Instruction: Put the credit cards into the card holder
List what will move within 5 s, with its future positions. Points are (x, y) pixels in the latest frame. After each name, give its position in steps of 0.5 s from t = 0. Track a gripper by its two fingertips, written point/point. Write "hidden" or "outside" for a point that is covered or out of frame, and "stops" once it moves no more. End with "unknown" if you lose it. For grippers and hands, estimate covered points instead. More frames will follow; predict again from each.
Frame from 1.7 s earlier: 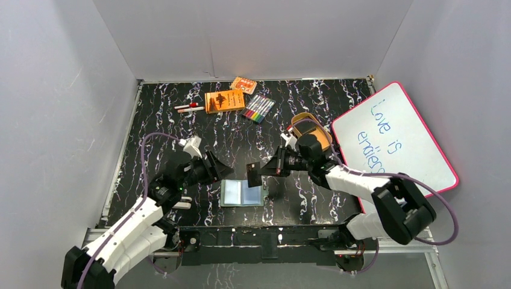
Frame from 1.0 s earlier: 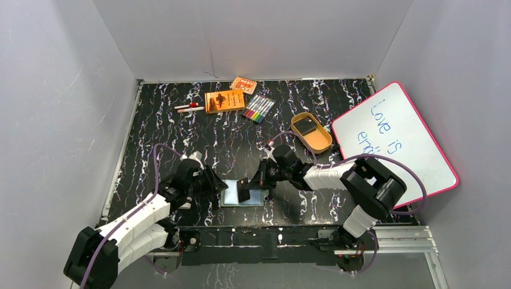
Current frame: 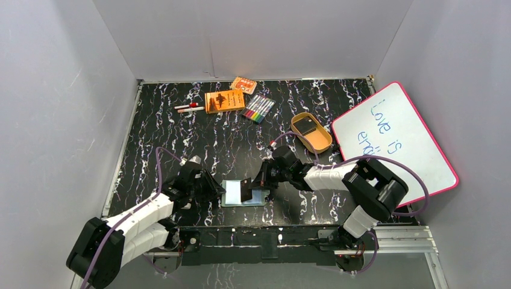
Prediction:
black credit card: (246, 190) (244, 190) (241, 191) (240, 191) (240, 191) (240, 190) (239, 189) stops
robot's right gripper: (250, 187)/(250, 187) (247, 187)/(247, 187) (245, 189)/(245, 189) (243, 189)/(243, 189) (243, 188)/(243, 188) (244, 188)/(244, 188) (243, 186)/(243, 186) (240, 188)/(240, 188) (237, 188)/(242, 190) (235, 187)/(242, 189) (244, 179)/(257, 180)

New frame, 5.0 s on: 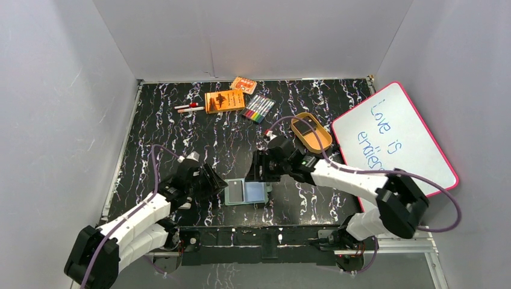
black credit card: (269, 246) (269, 246) (269, 246) (269, 246) (268, 246) (264, 246) (265, 246) (262, 239) (256, 219) (249, 194) (246, 186)
robot's left gripper: (218, 190)/(227, 184) (235, 200)/(251, 197) (241, 221)/(258, 218) (246, 227)/(261, 224) (248, 231)/(260, 229) (259, 236)/(268, 234) (259, 238)/(264, 238) (258, 227)/(264, 227) (237, 179)/(252, 183) (235, 173)/(244, 191) (241, 179)/(247, 198)
robot's right gripper: (245, 180)/(258, 180) (268, 219)/(280, 219) (271, 238)/(284, 239) (267, 240)/(279, 242) (270, 241)/(276, 242) (270, 240)/(272, 241) (271, 241)/(271, 241) (269, 232)/(269, 232) (248, 186)/(248, 186) (250, 171)/(250, 171) (253, 177)/(253, 177)

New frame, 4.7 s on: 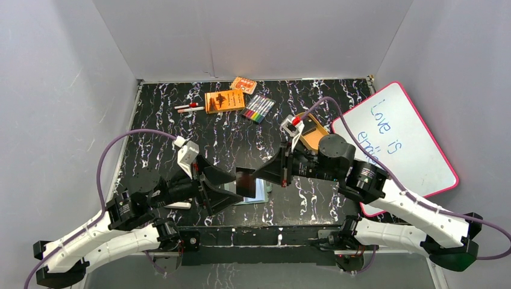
black credit card: (246, 183) (246, 188) (246, 177) (244, 158) (245, 155) (259, 159) (264, 160) (266, 159) (267, 158) (267, 159) (274, 144)
robot's left gripper: (238, 178)/(244, 197) (245, 184)/(248, 195) (242, 180)/(243, 182) (244, 156)/(244, 158) (245, 149)/(245, 151) (257, 164)/(256, 166) (267, 161)/(267, 162) (267, 159)/(267, 161) (267, 158)/(267, 159) (266, 159)/(266, 160) (263, 148)/(260, 164)
robot's right gripper: (253, 173)/(253, 173) (253, 179)/(253, 179) (253, 187)/(255, 177) (263, 171)/(268, 161) (274, 111)/(280, 116) (264, 131)/(264, 134) (262, 142)/(262, 144) (263, 148)/(263, 150) (266, 154)/(266, 155) (266, 156)/(266, 157) (271, 145)/(271, 145)

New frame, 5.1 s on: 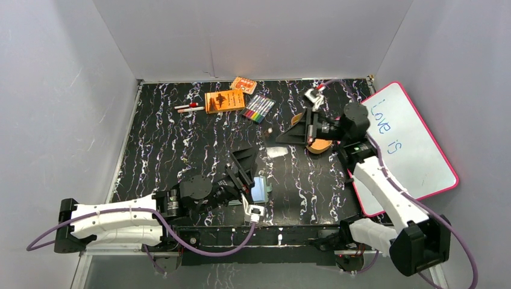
black credit card: (275, 142) (275, 154) (270, 180) (266, 182) (267, 186) (266, 188) (264, 186) (263, 187) (263, 192) stops
robot's left gripper: (259, 147)/(258, 164) (234, 149)/(258, 162) (236, 188)/(244, 185) (240, 190)/(244, 189) (241, 190)/(243, 190) (242, 190)/(244, 189) (240, 190)/(244, 188) (238, 184)/(249, 180) (235, 186)/(246, 182) stops
robot's right gripper: (275, 139)/(275, 139) (278, 149)/(278, 149) (272, 178)/(272, 178) (268, 180)/(268, 180) (269, 185)/(269, 185) (265, 188)/(265, 188) (264, 184)/(264, 184) (264, 184)/(264, 184) (264, 189)/(264, 189) stops

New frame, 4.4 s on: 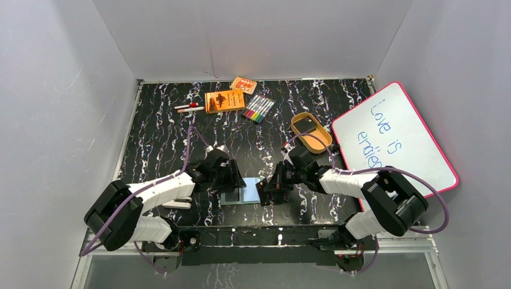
black credit card: (263, 192) (261, 193) (259, 194) (257, 192) (255, 189) (253, 188) (254, 188) (255, 191) (255, 192) stops
robot's right gripper: (265, 189)/(265, 189) (265, 190)/(265, 190) (261, 192)/(261, 192) (258, 191)/(258, 191) (257, 190)/(257, 190) (254, 186)/(254, 186) (255, 187)/(255, 187) (256, 189)/(256, 189) (257, 190)/(257, 190) (255, 191)/(255, 191) (251, 191)/(251, 191)

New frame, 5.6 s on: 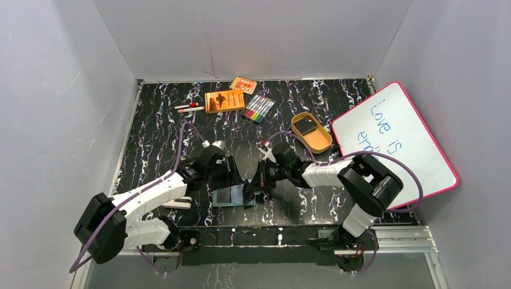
black credit card: (248, 194) (232, 189) (234, 188) (236, 188) (237, 189) (238, 190) (237, 191) (234, 191) stops
robot's left gripper: (228, 185)/(242, 181) (215, 181)/(227, 176) (219, 192)/(224, 191) (219, 194)/(222, 192) (215, 194)/(219, 192) (211, 196)/(217, 192) (210, 199)/(216, 195) stops
robot's right gripper: (247, 190)/(247, 190) (233, 187)/(233, 187) (235, 186)/(235, 186) (236, 184)/(236, 184) (239, 188)/(239, 188) (239, 188)/(239, 188) (239, 190)/(239, 190) (235, 189)/(235, 189) stops

